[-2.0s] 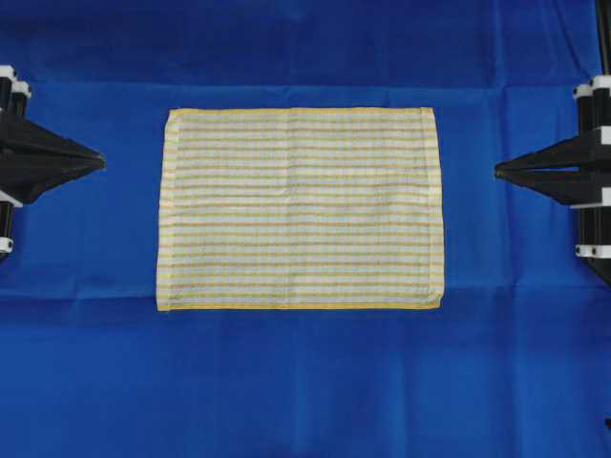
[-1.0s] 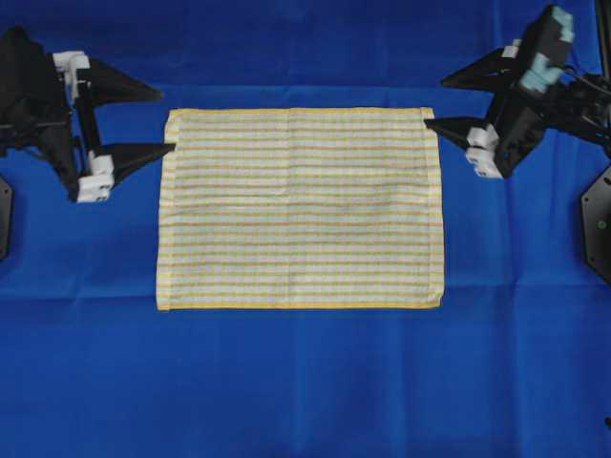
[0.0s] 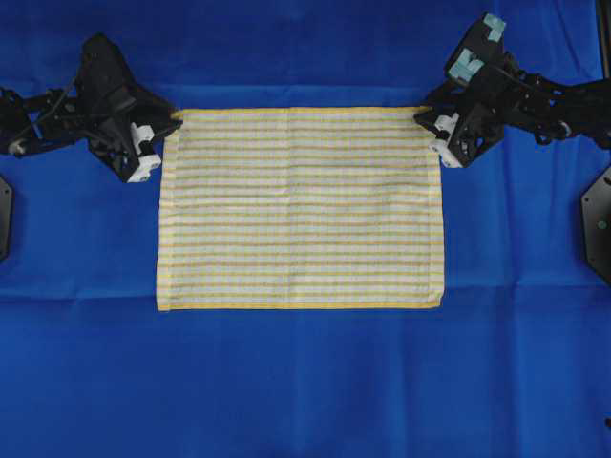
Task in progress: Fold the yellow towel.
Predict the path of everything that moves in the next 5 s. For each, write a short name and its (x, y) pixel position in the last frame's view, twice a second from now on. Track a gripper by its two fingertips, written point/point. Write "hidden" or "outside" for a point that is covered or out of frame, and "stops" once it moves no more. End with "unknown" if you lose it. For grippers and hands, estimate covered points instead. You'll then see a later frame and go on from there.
yellow striped towel: (301, 209) (302, 207) (302, 199) (303, 199) (304, 228) (301, 248) stops
robot's left gripper: (174, 108)/(183, 124) (177, 114)/(180, 120) (179, 97)/(182, 104) (181, 109)/(184, 116) (171, 176)/(172, 183) (161, 233)/(161, 241) (169, 251)/(169, 258) (168, 237)/(166, 277) (169, 220)/(169, 270) (177, 183)/(186, 228) (177, 184)/(187, 219)
robot's right gripper: (419, 122)/(438, 98) (424, 116)/(429, 110) (423, 99)/(428, 93) (431, 109)/(436, 102) (434, 158)/(438, 149) (438, 223)/(440, 215) (434, 235)/(435, 226) (430, 262)/(437, 221) (429, 256)/(438, 208) (427, 220)/(444, 176) (422, 218)/(439, 179)

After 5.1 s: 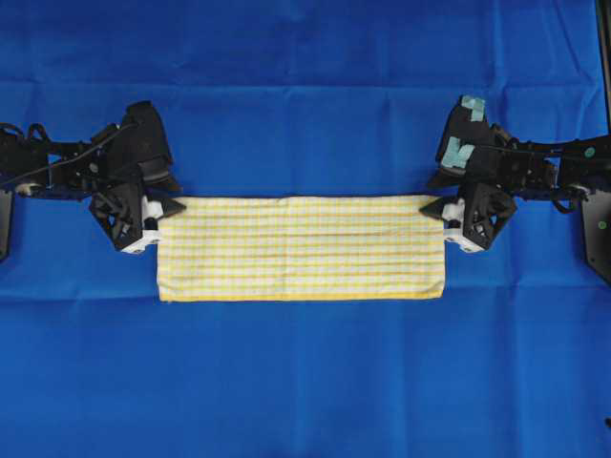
yellow striped towel: (301, 248) (301, 247) (304, 226) (304, 193) (309, 185) (329, 178) (375, 176) (384, 179) (361, 181) (332, 184) (318, 188)
robot's left gripper: (177, 191)/(183, 214) (177, 203)/(179, 208) (179, 190)/(180, 195) (171, 175)/(172, 181) (200, 234)/(199, 240) (278, 299)/(277, 305) (389, 321)/(389, 328) (414, 323)/(414, 329) (389, 315)/(388, 321) (324, 308)/(323, 314) (310, 310)/(309, 316)
robot's right gripper: (423, 215)/(437, 182) (429, 201)/(432, 195) (440, 185)/(442, 178) (453, 171)/(455, 163) (423, 101)/(427, 94) (395, 39)/(400, 33) (394, 20)/(398, 14) (392, 21)/(396, 15) (343, 33)/(348, 27) (301, 37)/(305, 31) (295, 48)/(299, 41)

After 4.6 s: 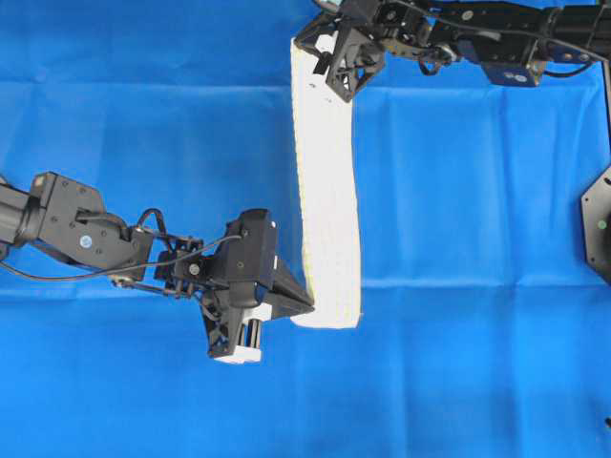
yellow striped towel: (327, 184) (315, 189) (303, 195) (303, 195) (303, 195) (303, 195) (303, 195) (303, 195) (302, 192) (301, 189) (302, 182)
robot's left gripper: (320, 309)/(319, 314) (307, 307)/(306, 318) (303, 279)/(300, 330) (262, 184)/(268, 233) (238, 124)/(249, 175) (238, 74)/(258, 121) (240, 41)/(269, 81) (246, 36)/(274, 72) (264, 54)/(268, 58) (263, 54)/(267, 58) (265, 40)/(268, 44)
robot's right gripper: (297, 40)/(302, 34) (295, 49)/(299, 42) (279, 81)/(303, 33) (336, 75)/(361, 25) (384, 117)/(405, 66) (372, 77)/(400, 33) (338, 71)/(370, 39) (337, 79)/(371, 52) (341, 76)/(347, 72) (341, 69)/(347, 64) (341, 52)/(347, 47)

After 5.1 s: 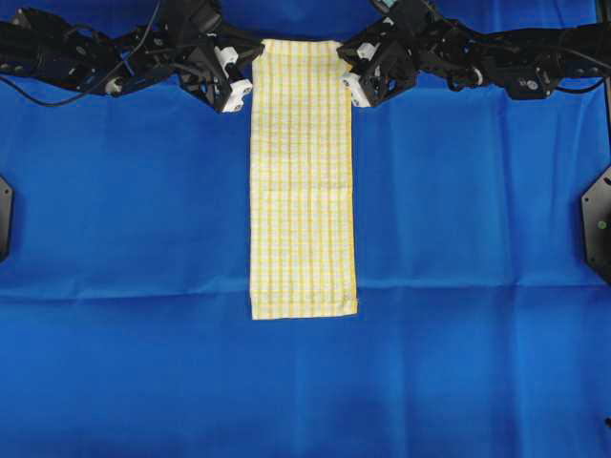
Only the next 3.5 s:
yellow striped towel: (303, 181) (303, 205) (303, 228) (303, 243) stops
robot's left gripper: (265, 42)/(268, 46) (263, 96)/(266, 101) (265, 195)/(266, 201) (258, 271)/(258, 278) (258, 277)/(258, 283) (261, 275)/(261, 282) (252, 250)/(249, 300) (177, 212)/(169, 265)
robot's right gripper: (341, 52)/(347, 47) (346, 90)/(352, 83) (356, 181)/(360, 173) (356, 242)/(358, 234) (351, 254)/(353, 246) (349, 260)/(352, 251) (345, 280)/(353, 230) (423, 237)/(420, 177)

